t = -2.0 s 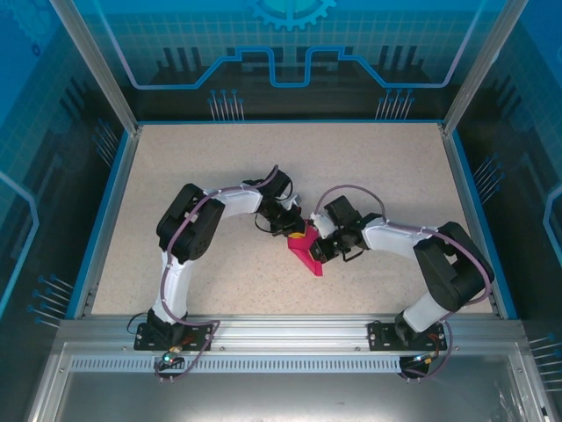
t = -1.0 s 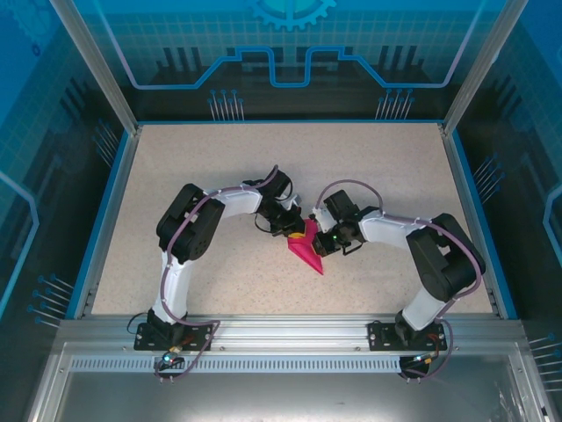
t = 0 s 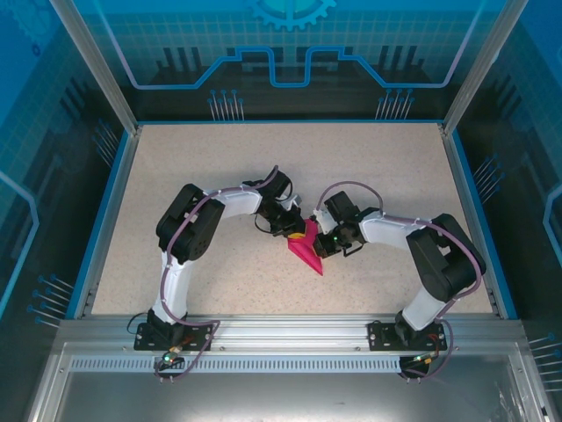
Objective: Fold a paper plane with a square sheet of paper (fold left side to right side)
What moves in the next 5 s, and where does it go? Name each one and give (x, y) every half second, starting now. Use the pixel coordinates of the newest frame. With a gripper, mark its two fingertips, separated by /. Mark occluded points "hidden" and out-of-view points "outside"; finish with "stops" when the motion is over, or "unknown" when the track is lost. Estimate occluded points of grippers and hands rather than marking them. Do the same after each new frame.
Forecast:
robot's left gripper: (303, 237)/(304, 237) (303, 237)/(304, 237) (303, 237)/(304, 237) (293, 235)/(301, 232) (301, 243)/(303, 242) (301, 254)/(303, 254) stops
robot's right gripper: (317, 251)/(317, 251) (316, 249)/(316, 249) (316, 250)/(316, 250) (316, 250)/(316, 250) (316, 250)/(316, 250) (316, 250)/(316, 250) (313, 247)/(317, 246) (311, 251)/(316, 249) (313, 268)/(317, 268) (316, 270)/(320, 269) (319, 272)/(323, 272)

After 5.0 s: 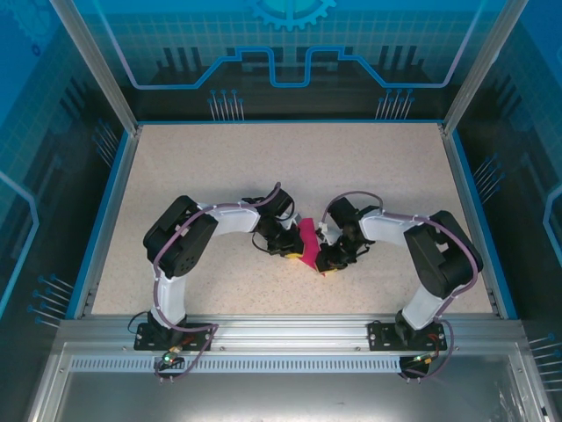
robot's left gripper: (299, 257)/(301, 256) (300, 256)/(301, 256) (300, 256)/(301, 256) (305, 254)/(306, 254) (312, 265)/(312, 265) (310, 266)/(311, 266) (302, 260)/(302, 260) (280, 249)/(281, 249) (305, 257)/(305, 257) stops
robot's right gripper: (319, 272)/(323, 272) (330, 279)/(332, 279) (320, 273)/(322, 273) (322, 273)/(322, 273) (322, 273)/(322, 273) (322, 273)/(322, 273) (322, 273)/(322, 273) (322, 273)/(322, 273) (322, 272)/(322, 272) (315, 264)/(315, 264) (318, 270)/(318, 270)

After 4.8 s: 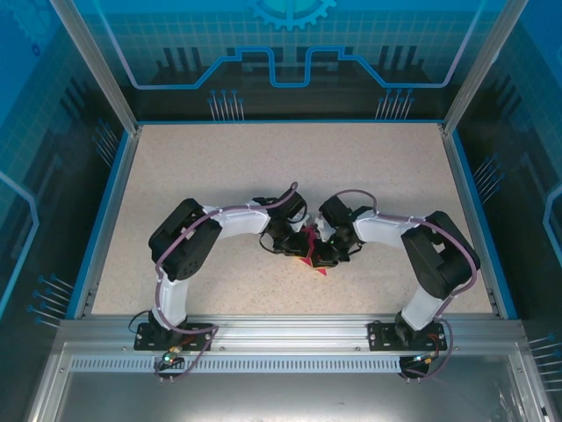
robot's left gripper: (304, 257)/(304, 257) (304, 257)/(304, 257) (300, 241)/(309, 242) (261, 234)/(281, 229) (261, 247)/(280, 237) (270, 253)/(288, 242) (279, 252)/(296, 243) (288, 249)/(298, 244) (294, 242)/(301, 239) (298, 237)/(304, 234) (298, 239)/(303, 235)
robot's right gripper: (315, 267)/(315, 267) (330, 279)/(330, 279) (336, 247)/(350, 246) (340, 231)/(365, 233) (322, 240)/(336, 241) (311, 244)/(319, 244) (316, 245)/(316, 245) (317, 244)/(318, 244) (320, 238)/(328, 235) (311, 264)/(321, 257) (312, 263)/(320, 257)

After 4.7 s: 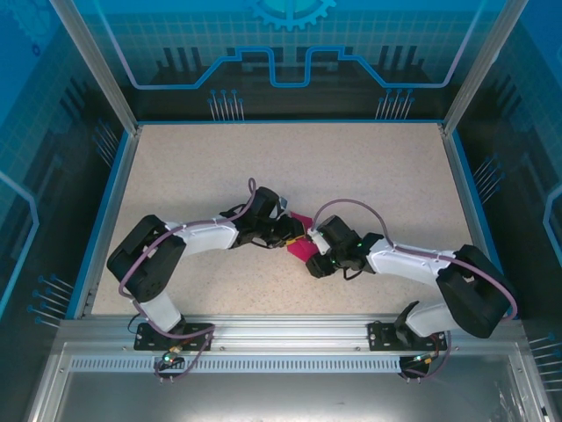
robot's left gripper: (298, 238)/(304, 234) (298, 238)/(304, 235) (288, 242)/(302, 234) (282, 236)/(290, 231) (291, 248)/(299, 243) stops
robot's right gripper: (311, 266)/(321, 259) (313, 263)/(319, 258) (314, 262)/(315, 261) (310, 265)/(310, 265) (309, 265)/(309, 265) (310, 267)/(311, 266) (309, 264)/(313, 263) (305, 247)/(311, 247) (306, 251)/(310, 251) (309, 251)/(309, 251) (312, 251)/(312, 251)

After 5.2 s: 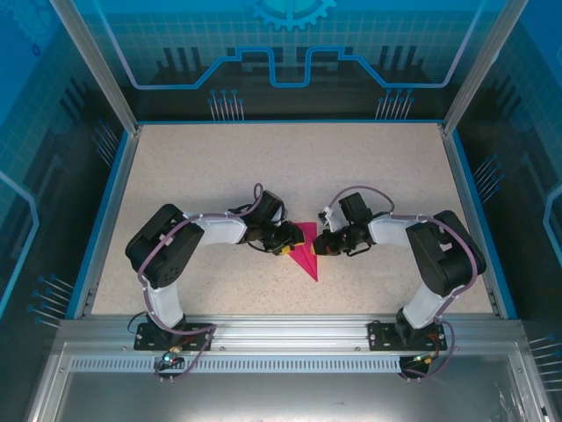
robot's left gripper: (293, 249)/(302, 244) (293, 249)/(302, 244) (293, 249)/(302, 244) (308, 237)/(314, 235) (306, 245)/(311, 243) (304, 247)/(308, 245) stops
robot's right gripper: (313, 251)/(313, 251) (314, 252)/(314, 252) (314, 253)/(314, 253) (314, 253)/(314, 253) (314, 253)/(314, 253) (313, 252)/(316, 252) (311, 250)/(314, 250) (307, 268)/(311, 269) (309, 270)/(313, 270) (310, 273)/(314, 273) (313, 278)/(317, 277)

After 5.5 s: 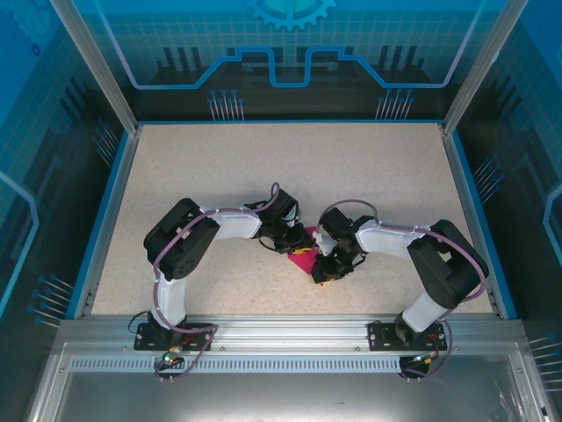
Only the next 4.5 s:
robot's left gripper: (305, 250)/(309, 249) (305, 250)/(309, 249) (305, 250)/(309, 249) (305, 248)/(310, 246) (315, 256)/(317, 255) (314, 261)/(315, 261) (313, 258)/(314, 257) (298, 232)/(300, 231) (285, 216)/(290, 214) (273, 215)/(282, 210)
robot's right gripper: (317, 283)/(321, 282) (328, 294)/(332, 294) (314, 274)/(314, 274) (319, 274)/(319, 274) (319, 274)/(319, 274) (319, 274)/(319, 274) (320, 274)/(320, 274) (320, 274)/(320, 274) (319, 273)/(319, 273) (315, 251)/(330, 251)

